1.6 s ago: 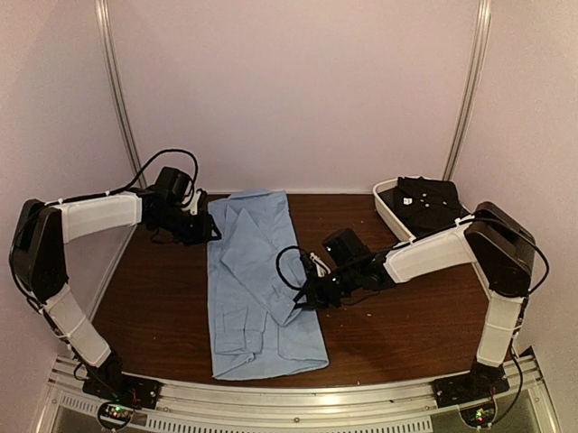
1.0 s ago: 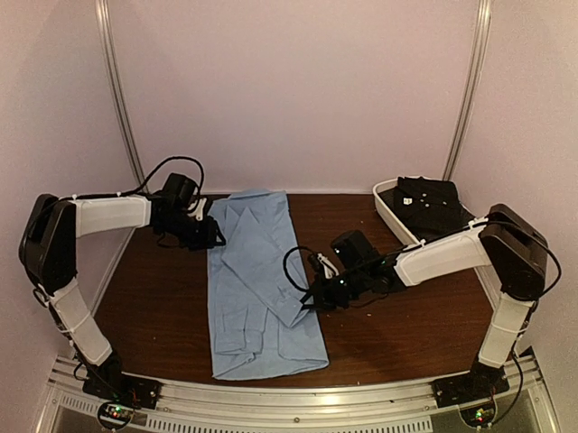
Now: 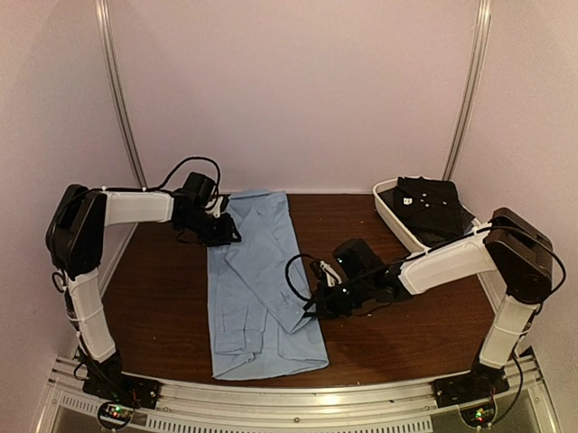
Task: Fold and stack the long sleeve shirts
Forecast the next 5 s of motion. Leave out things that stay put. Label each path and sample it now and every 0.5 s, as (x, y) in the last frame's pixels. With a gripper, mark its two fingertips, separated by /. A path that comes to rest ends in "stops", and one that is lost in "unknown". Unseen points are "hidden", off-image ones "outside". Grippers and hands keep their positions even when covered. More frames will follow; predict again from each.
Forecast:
light blue long sleeve shirt: (260, 290) (260, 290) (260, 290) (260, 290) (260, 289) (256, 281) (253, 275) stops
robot's left gripper: (231, 242)/(241, 240) (239, 238)/(248, 236) (238, 247)/(247, 245) (233, 240)/(242, 238) (229, 260)/(236, 259) (225, 254)/(231, 253) (226, 245)/(232, 244) (209, 245)/(217, 243) (197, 299)/(205, 296) (197, 314)/(205, 312) (197, 315)/(205, 313)
robot's right gripper: (301, 315)/(301, 315) (298, 319)/(302, 320) (313, 304)/(324, 304) (291, 284)/(299, 283) (269, 266)/(275, 265) (272, 262)/(276, 262) (269, 256)/(275, 256) (282, 255)/(290, 255) (301, 295)/(309, 295) (300, 310)/(307, 309) (298, 312)/(304, 312)

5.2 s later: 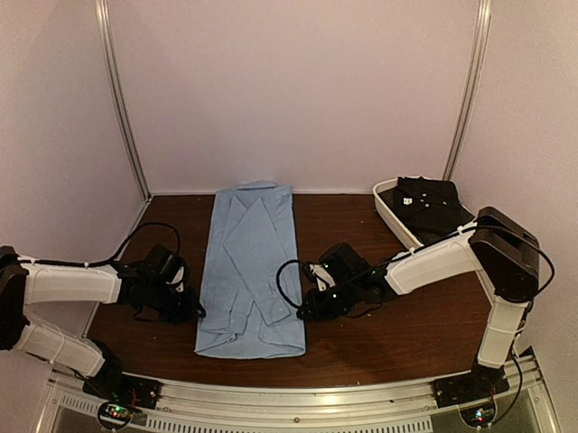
robot's left gripper: (198, 316)/(205, 313) (198, 317)/(205, 315) (199, 317)/(206, 315) (200, 317)/(207, 315) (200, 317)/(208, 315) (201, 316)/(209, 314) (195, 316)/(206, 313) (197, 320)/(207, 318) (200, 328)/(208, 325) (209, 332)/(210, 331) (212, 333)/(212, 333)
robot's right gripper: (297, 316)/(303, 316) (297, 318)/(302, 317) (297, 315)/(302, 315) (298, 314)/(299, 314) (289, 317)/(289, 317) (291, 325)/(295, 324) (297, 321)/(309, 321) (294, 321)/(305, 322) (292, 321)/(302, 322) stops

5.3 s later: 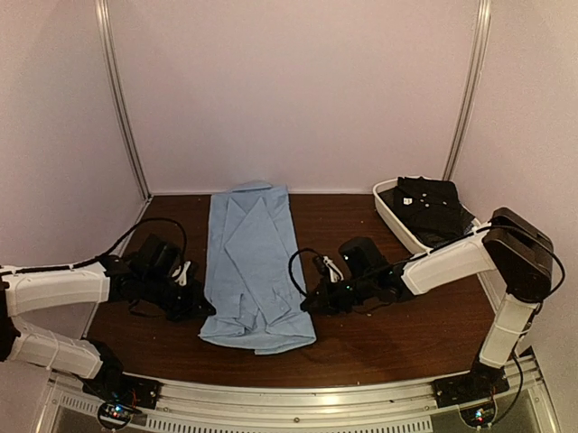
light blue long sleeve shirt: (253, 273) (250, 239) (250, 240) (251, 245) (256, 264) stops
robot's left gripper: (214, 311)/(214, 311) (210, 259)/(210, 258) (216, 259)/(216, 259) (213, 278)/(213, 277) (205, 287)/(205, 287) (209, 279)/(209, 279) (212, 279)/(212, 279) (205, 273)/(220, 264) (197, 265)/(214, 258) (193, 302)/(206, 298) (204, 298)/(207, 297)
robot's right gripper: (301, 307)/(301, 307) (288, 255)/(288, 255) (290, 250)/(290, 250) (291, 268)/(291, 268) (295, 286)/(295, 286) (291, 277)/(293, 278) (296, 282)/(298, 284) (292, 269)/(304, 274) (283, 276)/(303, 274) (280, 299)/(297, 294) (284, 303)/(293, 301)

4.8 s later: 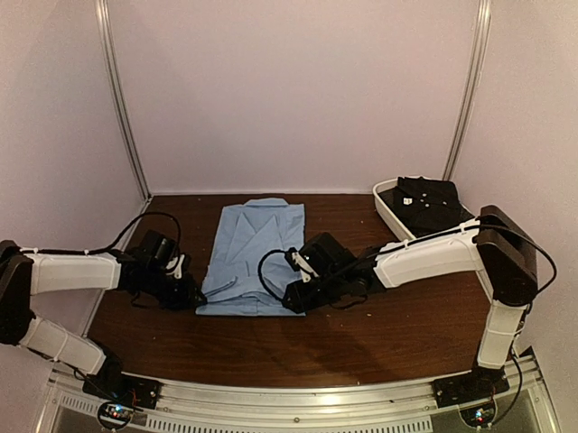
robot's left gripper: (200, 304)/(206, 301) (213, 281)/(213, 281) (210, 256)/(223, 251) (200, 239)/(210, 234) (220, 263)/(221, 263) (232, 249)/(232, 249) (231, 253)/(233, 252) (215, 234)/(223, 232) (211, 252)/(218, 250) (220, 259)/(226, 257) (215, 261)/(223, 259)
robot's right gripper: (283, 304)/(296, 301) (288, 288)/(288, 288) (291, 257)/(301, 257) (287, 245)/(300, 244) (279, 270)/(287, 269) (291, 264)/(299, 264) (297, 260)/(304, 260) (293, 246)/(301, 247) (288, 252)/(295, 253) (295, 250)/(302, 250) (304, 245)/(312, 245)

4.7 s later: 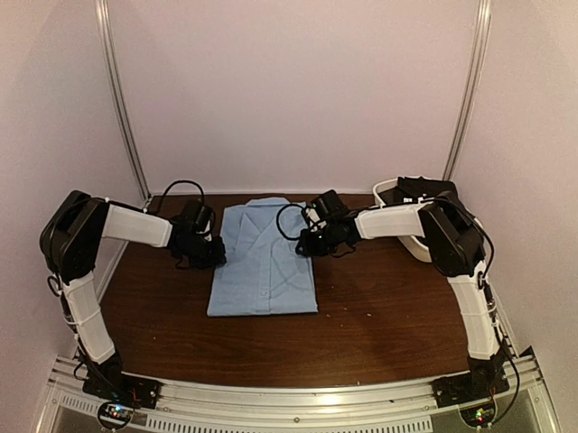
light blue long sleeve shirt: (264, 260) (264, 261) (265, 261) (265, 261) (265, 261) (265, 261) (265, 261) (265, 261) (269, 263) (273, 269) (277, 265)
robot's left gripper: (220, 262)/(226, 260) (211, 251)/(220, 248) (220, 309)/(226, 308) (217, 312)/(223, 311) (205, 319)/(211, 317) (209, 320)/(216, 318) (210, 320)/(216, 318) (213, 320)/(213, 319) (213, 318)/(213, 318) (216, 324)/(216, 324) (212, 300)/(212, 300)
robot's right gripper: (298, 250)/(305, 250) (309, 252)/(317, 252) (295, 302)/(303, 301) (314, 317)/(322, 316) (317, 313)/(325, 313) (316, 312)/(324, 312) (313, 313)/(321, 313) (311, 313)/(317, 313) (315, 314)/(315, 314) (326, 321)/(326, 321) (327, 298)/(327, 298)

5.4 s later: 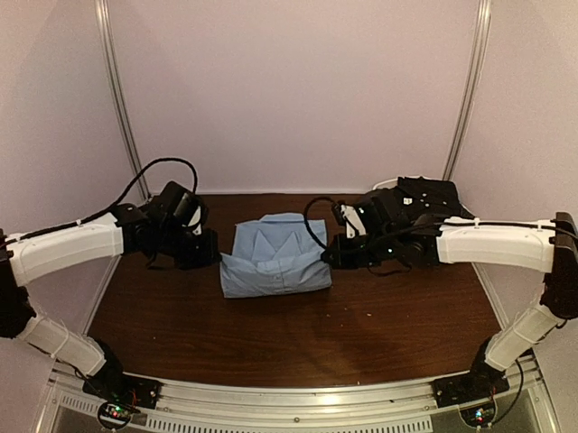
light blue long sleeve shirt: (278, 257) (286, 238) (282, 277) (275, 290) (271, 292) (262, 289) (264, 284) (268, 281) stops
robot's left gripper: (220, 258)/(220, 258) (254, 219)/(254, 219) (240, 255)/(240, 255) (221, 261)/(221, 261) (217, 258)/(217, 258) (201, 279)/(201, 279) (221, 261)/(221, 261) (224, 247)/(230, 245) (218, 231)/(228, 228) (273, 252)/(282, 251) (270, 248)/(279, 246)
robot's right gripper: (323, 257)/(323, 257) (323, 224)/(323, 224) (314, 249)/(314, 249) (313, 256)/(313, 256) (312, 248)/(312, 248) (304, 246)/(312, 246) (301, 251)/(310, 251) (304, 252)/(312, 252) (311, 251)/(320, 252) (312, 237)/(323, 238) (291, 253)/(303, 252)

